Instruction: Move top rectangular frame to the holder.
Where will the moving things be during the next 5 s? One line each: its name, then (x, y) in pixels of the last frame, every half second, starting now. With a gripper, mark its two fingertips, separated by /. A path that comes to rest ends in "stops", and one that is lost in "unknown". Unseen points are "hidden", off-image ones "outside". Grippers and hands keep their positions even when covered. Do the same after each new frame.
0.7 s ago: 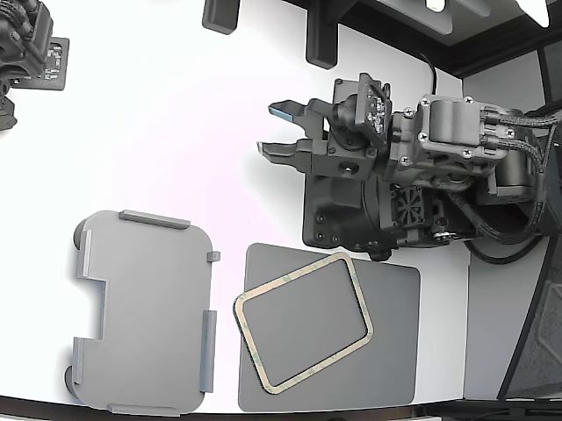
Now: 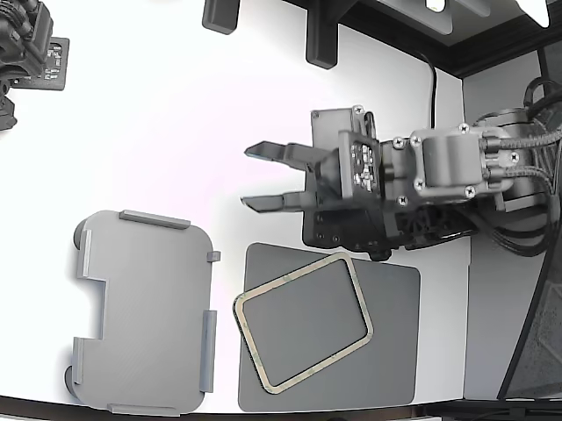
rectangular frame with tan adhesive backing: (305, 320) (305, 320) (305, 320) (305, 320) (305, 320) (305, 320) (305, 320) (304, 321) (304, 333) (311, 394) (241, 382)
right gripper: (245, 153)/(241, 200) (271, 240)/(267, 245) (282, 292)/(277, 272) (274, 291)/(266, 272) (272, 289)/(266, 275) (269, 288)/(263, 278) (267, 287)/(263, 282) (265, 286)/(263, 285) (268, 293)/(267, 294) (288, 331)/(288, 336) (255, 322)/(256, 328)

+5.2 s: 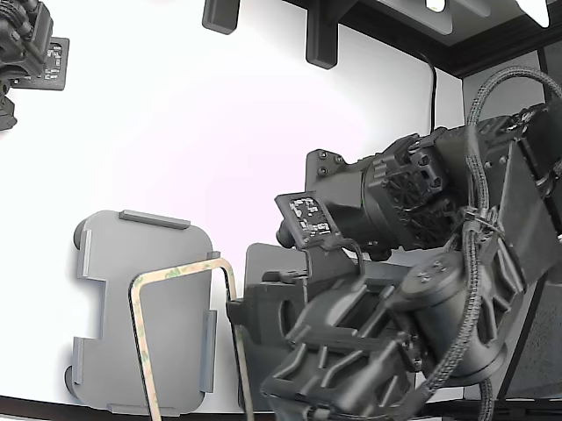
rectangular frame with tan adhesive backing: (193, 358) (152, 326) (149, 319) (148, 315) (152, 314) (152, 315) (152, 315) (151, 314) (145, 313) stops
right gripper: (227, 306)/(229, 312) (194, 288)/(196, 294) (192, 280)/(194, 286) (191, 277)/(193, 283) (195, 276)/(197, 282) (195, 277)/(197, 283) (196, 279)/(198, 285) (195, 278)/(197, 285) (190, 281)/(194, 289) (230, 177)/(225, 199) (270, 73)/(256, 108)

